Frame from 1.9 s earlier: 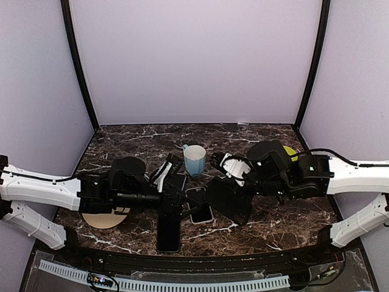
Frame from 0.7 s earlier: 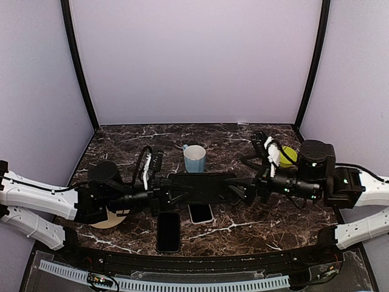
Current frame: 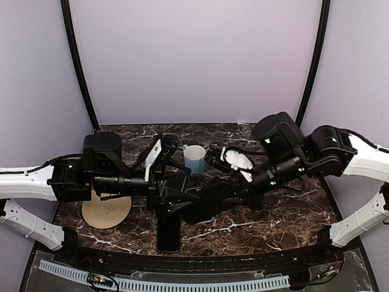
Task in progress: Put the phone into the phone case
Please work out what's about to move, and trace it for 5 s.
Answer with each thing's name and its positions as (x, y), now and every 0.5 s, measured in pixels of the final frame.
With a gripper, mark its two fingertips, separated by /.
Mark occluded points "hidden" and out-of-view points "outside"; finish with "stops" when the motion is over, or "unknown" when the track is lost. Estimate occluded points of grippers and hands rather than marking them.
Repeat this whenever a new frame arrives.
black phone case: (208, 203) (205, 198) (203, 195) (216, 209) (233, 232) (230, 235) stops
black phone with thin silver edge: (226, 190) hidden hidden (226, 190) (226, 190) (226, 190) (226, 189) (227, 189) (234, 177) (232, 221) (230, 234)
robot's left gripper: (191, 173)/(198, 201) (193, 204)/(195, 213) (193, 209)/(194, 211) (195, 202)/(204, 217) (176, 204)/(193, 219) (174, 205)/(191, 221) (174, 205)/(191, 221) (173, 206)/(190, 223) (171, 206)/(190, 222) (179, 216)/(198, 232) (178, 216)/(198, 232)
robot's right gripper: (218, 201)/(218, 198) (213, 204)/(213, 202) (207, 204)/(212, 194) (216, 195)/(216, 194) (234, 229)/(236, 229) (223, 185)/(241, 176) (219, 194)/(235, 182) (220, 192)/(231, 183) (225, 178)/(240, 171) (219, 221)/(238, 215) (219, 234)/(238, 230)

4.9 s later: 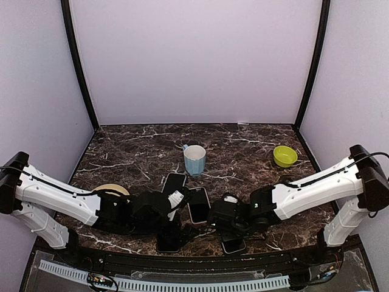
black phone case: (230, 235) (230, 235) (230, 235) (230, 235) (231, 234) (231, 233) (231, 234) hidden (239, 229) (239, 229) (236, 230)
black phone with thin silver edge: (230, 234) (231, 234) (231, 234) (231, 233) (231, 233) (231, 232) (231, 234) hidden (239, 228) (239, 228) (236, 230)
robot's left gripper: (179, 216)/(198, 232) (178, 213)/(197, 229) (178, 213)/(197, 229) (178, 213)/(197, 230) (177, 214)/(197, 230) (175, 214)/(195, 231) (174, 212)/(193, 229) (173, 212)/(192, 229) (171, 213)/(191, 230) (205, 222)/(220, 234) (215, 230)/(228, 239)
robot's right gripper: (219, 232)/(238, 228) (220, 234)/(239, 230) (219, 232)/(240, 228) (219, 232)/(237, 227) (225, 251)/(229, 248) (225, 245)/(226, 244) (219, 243)/(224, 240) (221, 247)/(224, 246) (212, 231)/(229, 224) (247, 224)/(263, 219) (237, 234)/(250, 228)

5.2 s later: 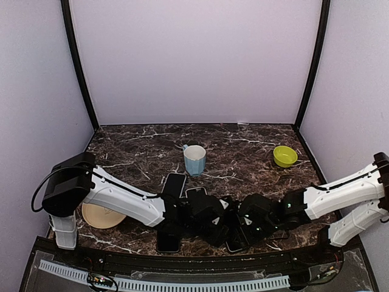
black phone case: (234, 231) (234, 232) (234, 232) (234, 232) (234, 232) (233, 234) (233, 234) (233, 234) (228, 225) (225, 217) (216, 224)
black phone with thin silver edge: (234, 231) (234, 231) (234, 232) (234, 232) (234, 232) (233, 233) (233, 233) (233, 233) (228, 224) (225, 217) (216, 224)
robot's left gripper: (218, 230)/(230, 238) (219, 236)/(226, 239) (218, 237)/(225, 241) (217, 240)/(227, 246) (213, 241)/(223, 248) (198, 225)/(213, 238) (193, 227)/(209, 239) (194, 227)/(210, 239) (204, 213)/(223, 221) (218, 205)/(223, 207) (215, 218)/(218, 221)
robot's right gripper: (233, 242)/(246, 236) (231, 241)/(245, 238) (229, 242)/(245, 238) (231, 249)/(245, 244) (230, 250)/(246, 245) (221, 242)/(248, 235) (221, 240)/(244, 234) (222, 239)/(242, 234) (218, 231)/(237, 222) (212, 227)/(231, 215) (218, 233)/(236, 214)

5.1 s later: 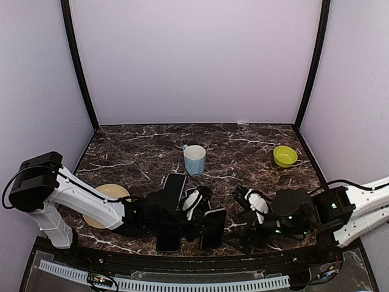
black phone case: (213, 229) (210, 234) (210, 236) (213, 236) (217, 235) (220, 235) (222, 235) stops
black phone with thin silver edge: (213, 229) (210, 234) (210, 236) (213, 236) (217, 235) (220, 235) (222, 235) stops
robot's left gripper: (215, 222)/(217, 225) (212, 231)/(213, 236) (212, 233)/(213, 238) (208, 227)/(209, 245) (207, 226)/(209, 236) (211, 230)/(211, 233) (212, 230)/(212, 234) (215, 225)/(216, 240) (215, 223)/(218, 238) (220, 225)/(222, 237) (224, 225)/(225, 236)
robot's right gripper: (222, 238)/(238, 216) (217, 226)/(222, 208) (213, 232)/(214, 222) (218, 230)/(218, 225) (221, 230)/(221, 224) (220, 234)/(220, 219) (216, 232)/(215, 228) (216, 222)/(216, 217) (218, 225)/(218, 220) (217, 231)/(218, 217) (218, 230)/(219, 218)

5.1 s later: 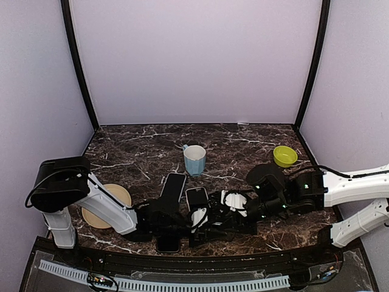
black phone case: (223, 232) (224, 230) (223, 229) (227, 222) (232, 220) (233, 224) (232, 224) hidden hidden (235, 224) (235, 224)
black phone with thin silver edge: (223, 232) (224, 230) (223, 229) (227, 222) (232, 220) (233, 224) (232, 224) hidden hidden (235, 224) (235, 224)
robot's left gripper: (224, 225)/(225, 236) (220, 223)/(220, 230) (219, 224)/(219, 228) (218, 223)/(219, 227) (209, 201)/(215, 217) (197, 201)/(206, 218) (189, 207)/(199, 222) (181, 203)/(192, 218) (177, 203)/(188, 217) (163, 187)/(178, 200) (91, 157)/(114, 155)
robot's right gripper: (218, 228)/(219, 220) (220, 226)/(220, 221) (224, 226)/(225, 217) (227, 222)/(227, 220) (241, 201)/(241, 199) (233, 204)/(236, 201) (236, 188)/(243, 182) (219, 237)/(227, 230) (216, 242)/(218, 240) (199, 203)/(210, 195) (289, 142)/(308, 146)

